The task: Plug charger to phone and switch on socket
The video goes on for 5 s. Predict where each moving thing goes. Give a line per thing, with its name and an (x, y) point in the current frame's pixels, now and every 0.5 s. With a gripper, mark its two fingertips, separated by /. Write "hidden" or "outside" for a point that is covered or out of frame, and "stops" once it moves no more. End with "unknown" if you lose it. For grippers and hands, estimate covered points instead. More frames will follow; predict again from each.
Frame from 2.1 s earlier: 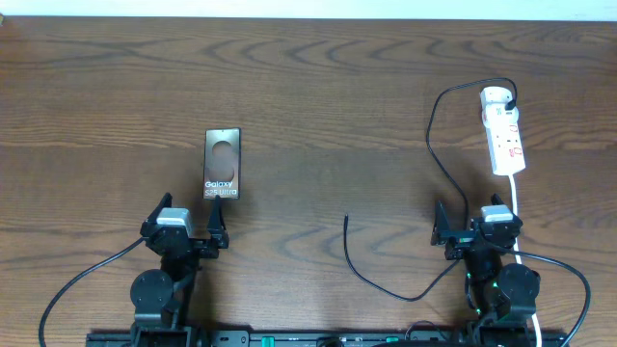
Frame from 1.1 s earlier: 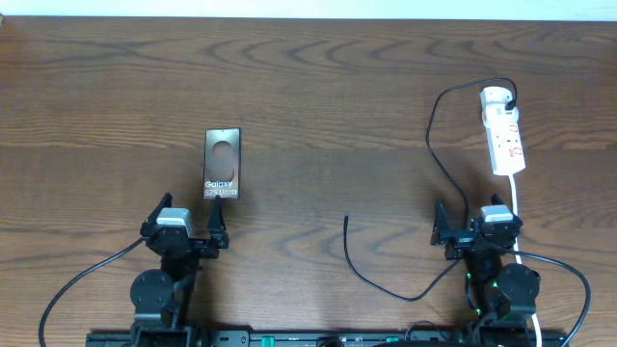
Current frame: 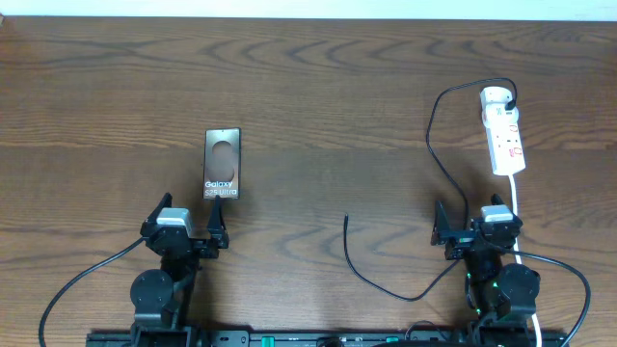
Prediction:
robot's left gripper: (175, 196)/(219, 198) (174, 196)/(218, 198) (167, 185)/(214, 189) (153, 95)/(205, 97) (181, 108)/(223, 107) (190, 123)/(230, 122) (192, 131)/(231, 129) (197, 143)/(235, 142) (201, 148)/(238, 147) (201, 152)/(241, 150) (202, 150)/(242, 149)

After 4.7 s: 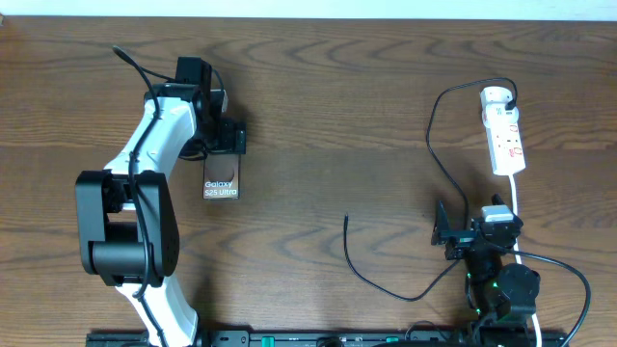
Galaxy smartphone: (222, 164) (222, 164) (222, 164) (222, 164) (222, 164) (222, 164) (221, 164) (219, 164) (218, 164) (222, 163) (227, 129)
robot's left gripper: (201, 149)/(242, 148) (204, 155)/(243, 154) (205, 158)/(244, 157) (204, 158)/(243, 158) (203, 158)/(242, 158) (202, 159)/(241, 159) (205, 159)/(235, 159) (205, 159)/(235, 159) (205, 159)/(235, 159) (209, 156)/(239, 156) (208, 125)/(240, 121)

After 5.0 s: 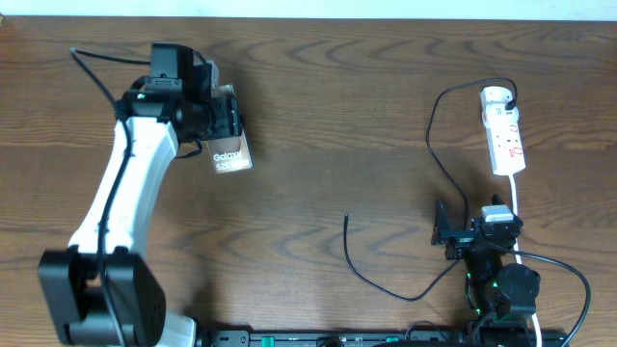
Galaxy smartphone: (227, 129) (230, 111) (233, 99) (238, 97) (240, 96) (233, 116) (224, 145) (223, 161) (223, 161) (217, 166) (217, 177)
robot's left gripper: (208, 125)/(240, 121) (222, 111)/(247, 96) (223, 108)/(224, 73) (238, 112)/(229, 69) (239, 111)/(230, 68) (227, 121)/(226, 82) (203, 159)/(217, 125) (200, 170)/(216, 138) (200, 170)/(215, 137) (193, 174)/(209, 142) (194, 188)/(212, 160)
robot's right gripper: (439, 201)/(491, 197) (439, 201)/(491, 197) (439, 201)/(491, 197) (439, 201)/(491, 197) (439, 201)/(491, 197) (439, 201)/(491, 197) (439, 201)/(491, 197) (440, 201)/(492, 197) (437, 193)/(489, 185) (412, 163)/(454, 149) (406, 163)/(447, 149)

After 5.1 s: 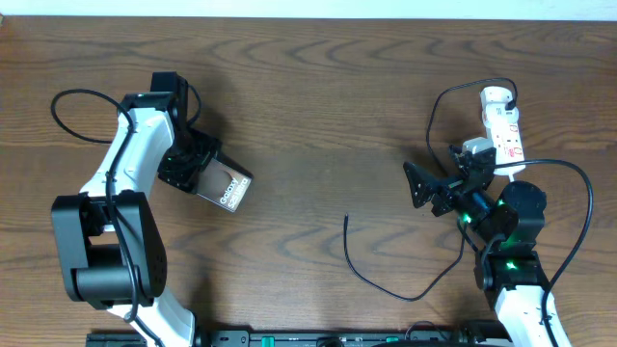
Galaxy smartphone: (217, 179) (216, 188) (215, 196) (214, 204) (214, 204) (214, 205) (213, 205) stops
robot's left gripper: (194, 187)/(212, 160) (189, 189)/(208, 162) (191, 200)/(210, 175) (193, 211)/(211, 186) (192, 212)/(211, 187) (192, 213)/(211, 187) (190, 217)/(212, 187) stops

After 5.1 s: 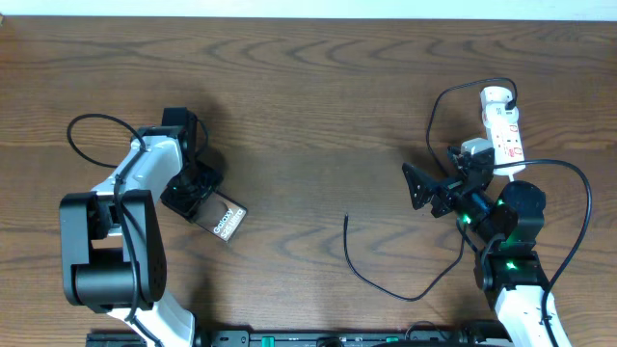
Galaxy smartphone: (213, 210) (213, 211) (214, 211) (214, 212) (215, 211) (216, 211) (216, 211) (229, 211) (242, 198) (250, 183) (253, 163)
robot's left gripper: (194, 215)/(211, 194) (189, 223)/(215, 191) (189, 223)/(216, 190) (189, 223)/(216, 191) (195, 217)/(214, 194) (195, 217)/(214, 193) (195, 217)/(214, 193) (212, 218)/(229, 193) (226, 206)/(240, 179) (244, 197)/(252, 166) (252, 175)/(254, 143)
robot's right gripper: (405, 164)/(445, 150) (405, 164)/(445, 150) (405, 164)/(445, 150) (405, 165)/(445, 151) (405, 165)/(445, 151) (405, 165)/(445, 151) (405, 165)/(445, 151) (403, 172)/(442, 160) (403, 172)/(442, 160) (391, 166)/(421, 154) (356, 149)/(370, 135)

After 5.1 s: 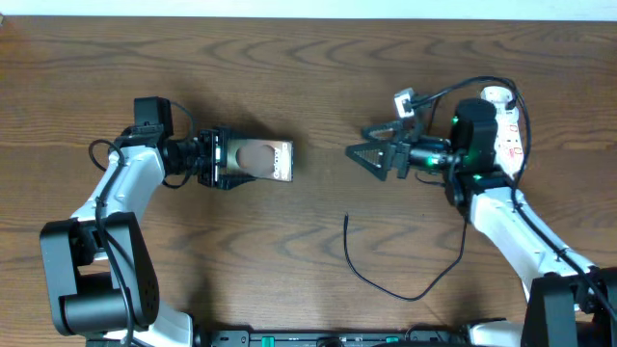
Galaxy smartphone: (254, 159) (262, 156) (276, 158) (287, 158) (292, 157) (294, 156) (298, 156) (298, 156) (303, 152) (309, 149) (313, 146)
robot's left gripper: (253, 172)/(254, 139) (260, 168)/(260, 135) (274, 170)/(276, 138) (284, 172)/(287, 139) (287, 171)/(290, 138) (292, 169)/(295, 136) (294, 169)/(298, 136) (294, 169)/(298, 136) (294, 168)/(298, 135) (294, 173)/(299, 130) (293, 169)/(298, 126)
robot's right gripper: (347, 149)/(360, 133) (324, 149)/(341, 134) (304, 155)/(328, 145) (293, 161)/(321, 151) (293, 162)/(315, 155) (297, 159)/(311, 155) (302, 157)/(308, 156) (305, 156)/(307, 155) (306, 155)/(307, 155) (306, 156)/(306, 156) (322, 142)/(322, 142)

